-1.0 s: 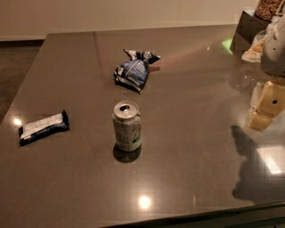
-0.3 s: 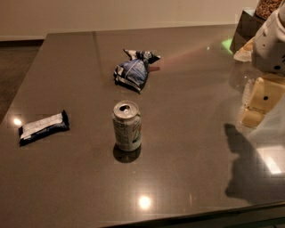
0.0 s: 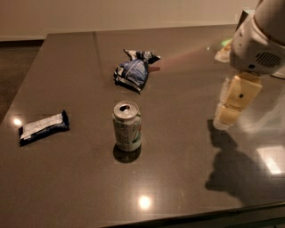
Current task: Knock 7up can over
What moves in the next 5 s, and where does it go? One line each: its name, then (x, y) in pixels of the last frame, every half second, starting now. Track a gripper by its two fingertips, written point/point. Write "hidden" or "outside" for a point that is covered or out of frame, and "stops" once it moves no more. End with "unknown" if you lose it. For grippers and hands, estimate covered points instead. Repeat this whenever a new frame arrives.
7up soda can: (127, 126) (127, 126) (127, 126) (127, 126) (127, 126) (130, 124) (138, 116) (146, 108) (159, 104) (161, 106) (161, 107)
robot gripper: (220, 127)/(216, 58) (179, 132)/(180, 63) (155, 139)/(155, 71) (140, 150)/(136, 81) (129, 146)/(127, 91) (124, 137)/(124, 98) (132, 127)/(132, 95) (140, 117)/(139, 92) (153, 114)/(152, 91) (154, 116)/(154, 93) (154, 118)/(153, 96)

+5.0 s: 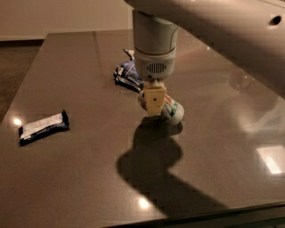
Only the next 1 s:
7up soda can: (161, 107) (152, 114) (142, 120)
robot gripper: (154, 118)/(153, 96) (153, 126)/(151, 100) (151, 133)/(148, 103)

